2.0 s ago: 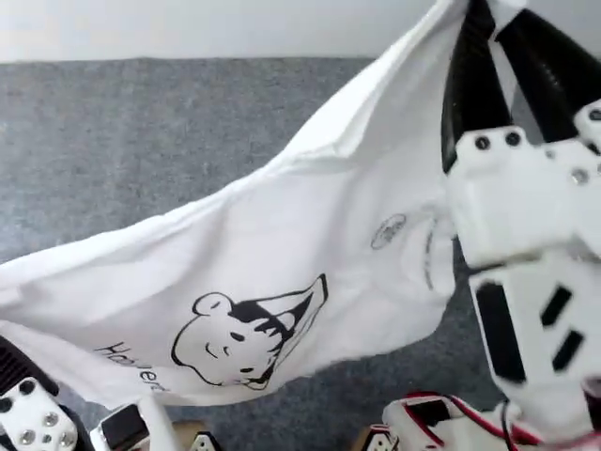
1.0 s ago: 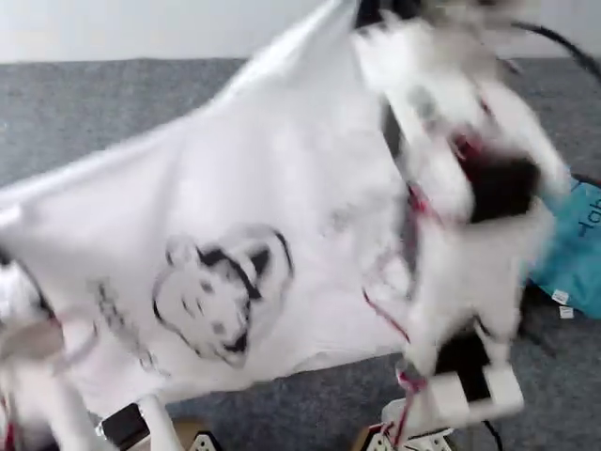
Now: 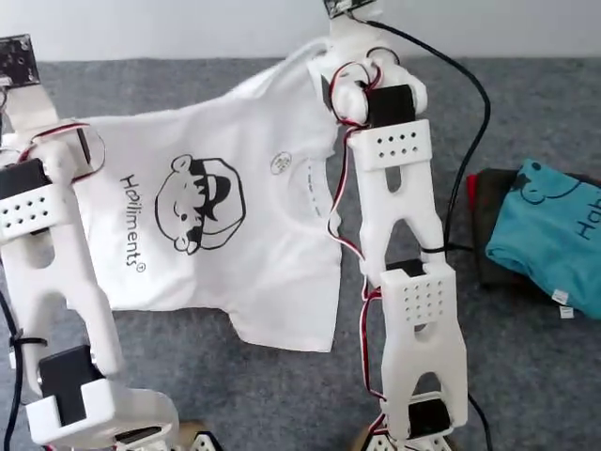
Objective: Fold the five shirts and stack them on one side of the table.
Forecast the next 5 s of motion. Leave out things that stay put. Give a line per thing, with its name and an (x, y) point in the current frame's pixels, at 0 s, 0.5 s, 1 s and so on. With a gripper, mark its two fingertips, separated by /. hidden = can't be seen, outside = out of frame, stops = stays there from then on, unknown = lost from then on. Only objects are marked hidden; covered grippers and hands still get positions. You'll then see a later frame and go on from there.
white printed T-shirt: (212, 209) (224, 246) (217, 253) (213, 257) stops
left gripper: (66, 147)/(71, 147) (99, 230)/(104, 230) (76, 270)/(82, 270) (71, 281)/(76, 281) (80, 286)/(85, 286) stops
right gripper: (326, 73)/(332, 71) (312, 158)/(317, 155) (310, 216)/(316, 212) (312, 261)/(318, 253) (288, 266)/(301, 248) (265, 258)/(278, 240) (248, 258)/(261, 239) (240, 261)/(251, 244) (239, 261)/(247, 249) (239, 259)/(245, 251) (248, 247)/(253, 242)

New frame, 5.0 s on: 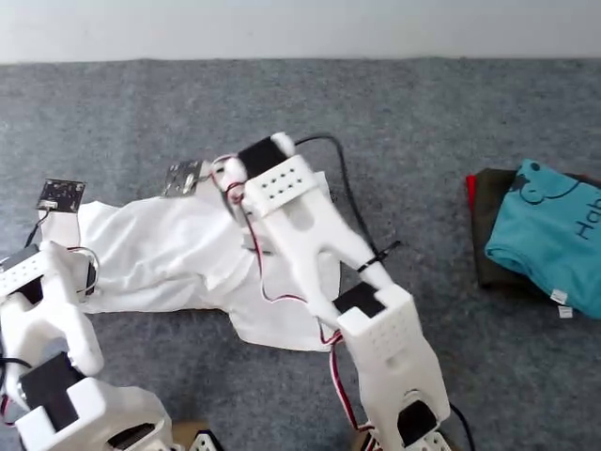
left gripper: (83, 289)/(88, 289) (84, 274)/(89, 274) (85, 282)/(90, 282) (77, 289)/(82, 289) (70, 290)/(75, 291) (65, 295)/(72, 296) (65, 298)/(87, 304) (22, 290)/(48, 293) (58, 251)/(83, 247) (80, 240)/(102, 232) (82, 242)/(101, 235)
right gripper: (248, 247)/(253, 242) (304, 203)/(309, 198) (320, 230)/(325, 225) (330, 268)/(335, 263) (324, 288)/(329, 283) (321, 308)/(326, 303) (317, 323)/(326, 311) (332, 303)/(344, 287) (310, 234)/(326, 220) (320, 201)/(337, 191) (330, 199)/(346, 191)

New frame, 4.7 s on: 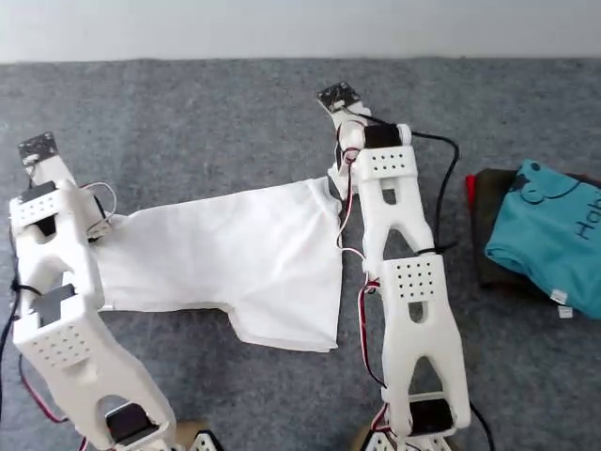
left gripper: (80, 244)/(100, 237) (83, 241)/(102, 234) (87, 238)/(105, 230) (81, 226)/(101, 218) (64, 210)/(88, 200) (75, 240)/(99, 230) (87, 252)/(110, 241) (92, 256)/(115, 245) stops
right gripper: (335, 200)/(351, 193) (327, 198)/(343, 190) (319, 196)/(335, 188) (306, 190)/(322, 180) (281, 197)/(295, 182) (268, 263)/(281, 245) (282, 312)/(295, 293) (279, 336)/(292, 317) (266, 343)/(278, 325) (256, 347)/(266, 331) (257, 336)/(262, 331)

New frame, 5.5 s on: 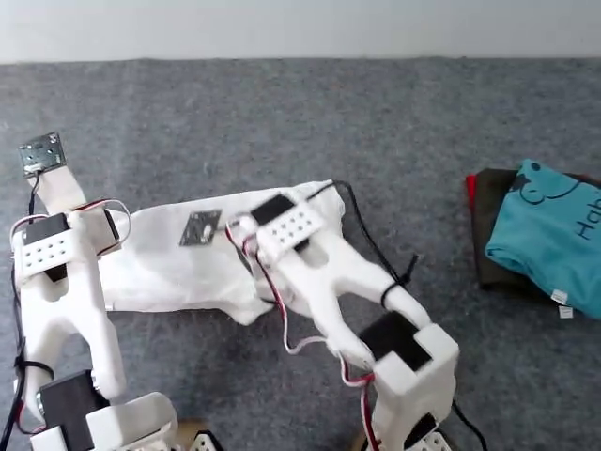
white printed T-shirt: (208, 254) (203, 248) (202, 247) (202, 247) (202, 247) (202, 247) (202, 247) (202, 247) (202, 247) (203, 247) (191, 249)
left gripper: (92, 256)/(115, 245) (92, 256)/(115, 245) (92, 257)/(115, 246) (91, 257)/(114, 246) (90, 256)/(113, 245) (89, 256)/(113, 244) (56, 254)/(83, 246) (50, 258)/(83, 255) (58, 260)/(92, 259) (76, 261)/(97, 263) (75, 265)/(82, 265)
right gripper: (269, 294)/(274, 288) (248, 248)/(253, 242) (253, 223)/(259, 216) (252, 221)/(260, 212) (244, 230)/(253, 218) (236, 240)/(246, 225) (250, 210)/(261, 195) (252, 207)/(263, 192) (252, 207)/(263, 192) (253, 207)/(264, 192) (257, 204)/(268, 189)

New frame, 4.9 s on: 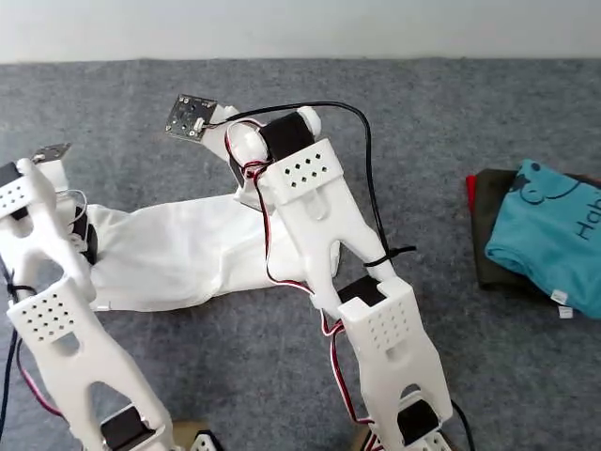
white printed T-shirt: (202, 247) (158, 253) (168, 250) (192, 243) (206, 239) (215, 236) stops
left gripper: (86, 262)/(94, 263) (44, 266)/(50, 267) (101, 238)/(107, 239) (180, 216)/(188, 216) (234, 210)/(246, 208) (243, 210)/(257, 206) (185, 217)/(199, 214) (138, 223)/(152, 219) (135, 217)/(149, 213) (132, 212)/(146, 207) (85, 243)/(101, 234)
right gripper: (253, 207)/(264, 192) (277, 186)/(289, 171) (314, 159)/(327, 145) (337, 146)/(350, 133) (347, 143)/(360, 131) (329, 157)/(342, 145) (270, 196)/(283, 184) (227, 227)/(241, 214) (251, 223)/(266, 210) (275, 219)/(290, 205) (275, 241)/(296, 229)

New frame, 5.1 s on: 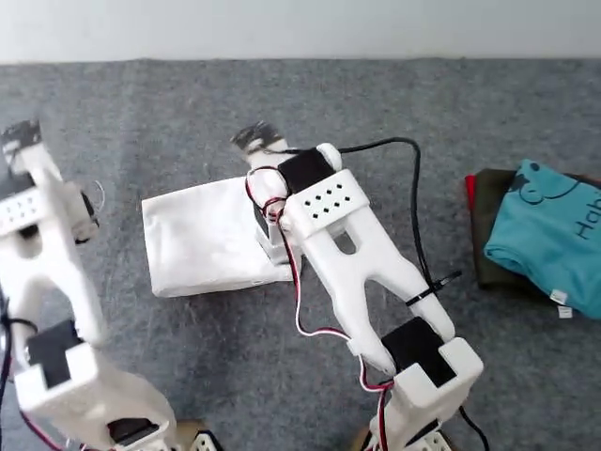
white printed T-shirt: (218, 235) (217, 236) (217, 237) (218, 236) (258, 215) (382, 186) (518, 182) (563, 206) (563, 216) (554, 223) (553, 223)
left gripper: (73, 251)/(90, 241) (83, 264)/(99, 255) (92, 277)/(108, 269) (96, 282)/(112, 274) stops
right gripper: (273, 246)/(296, 235) (259, 254)/(284, 240) (244, 263)/(273, 246) (247, 254)/(266, 243) (293, 212)/(301, 208) (412, 172)/(419, 170) (538, 164)/(546, 164) outside outside outside (580, 207)/(597, 212)

